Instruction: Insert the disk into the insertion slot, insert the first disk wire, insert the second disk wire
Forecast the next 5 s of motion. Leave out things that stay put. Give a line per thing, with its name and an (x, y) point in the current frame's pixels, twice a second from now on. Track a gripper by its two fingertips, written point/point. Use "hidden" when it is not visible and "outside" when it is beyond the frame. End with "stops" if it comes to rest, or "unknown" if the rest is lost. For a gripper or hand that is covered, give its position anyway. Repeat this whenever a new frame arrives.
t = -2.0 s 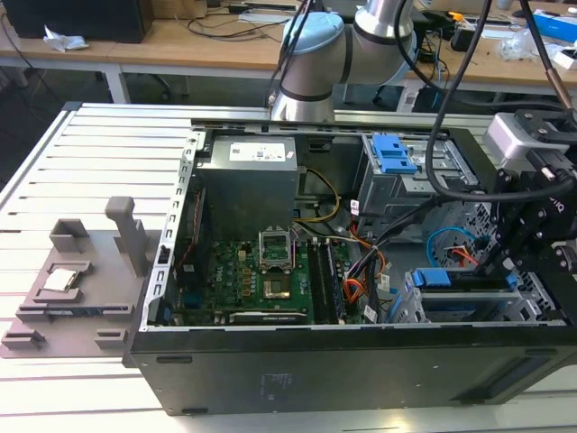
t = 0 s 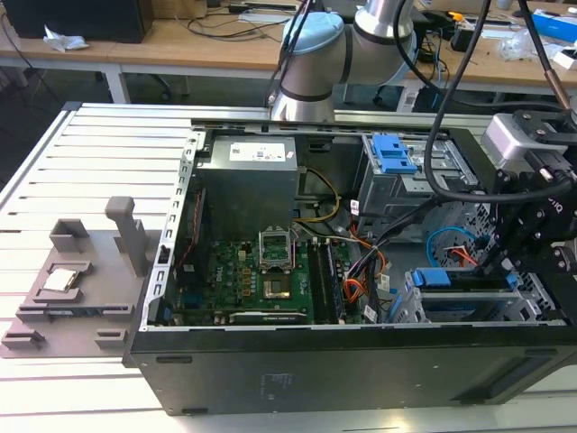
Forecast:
gripper: (488, 265)/(490, 270) (487, 262)/(492, 272) (492, 251)/(498, 262) (504, 237)/(505, 238) (508, 232)/(509, 232) (509, 231)/(509, 232) (509, 231)/(509, 231) (509, 231)/(510, 231) (505, 222)/(515, 239) stops

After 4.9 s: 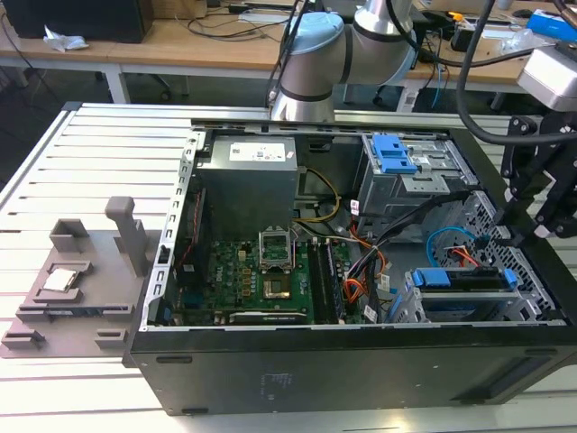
gripper: (503, 222)/(519, 241) (499, 215)/(514, 234) (491, 214)/(506, 233) (474, 220)/(489, 239) (468, 227)/(482, 246) (467, 232)/(481, 251) (472, 240)/(475, 244) (472, 240)/(476, 245) (470, 246)/(473, 251) (471, 254)/(475, 259) (471, 254)/(475, 259)

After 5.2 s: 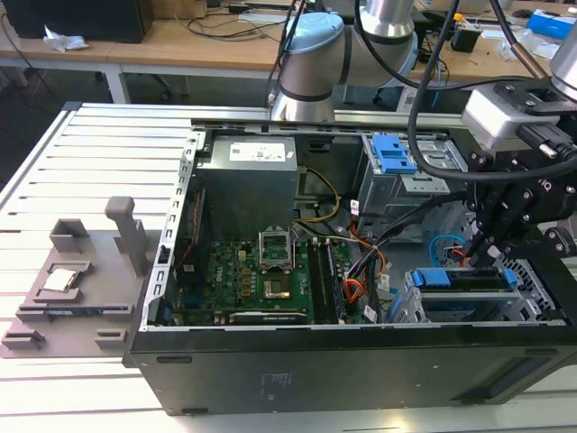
gripper: (471, 254)/(475, 259) (471, 254)/(474, 259) (470, 256)/(473, 261) (469, 257)/(471, 262) (468, 259)/(470, 263) (467, 260)/(469, 265) (465, 261)/(468, 266) stops

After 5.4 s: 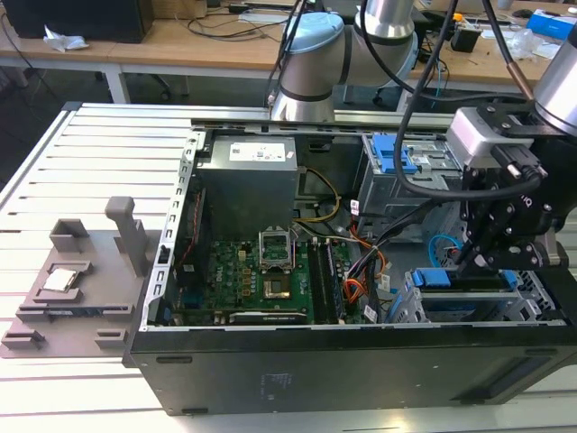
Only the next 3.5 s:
gripper: (461, 262)/(464, 267) (460, 263)/(463, 268) (459, 266)/(462, 271) (459, 268)/(461, 273) (457, 265)/(463, 275) (467, 251)/(473, 261) (483, 232)/(483, 233) (488, 225)/(488, 225)

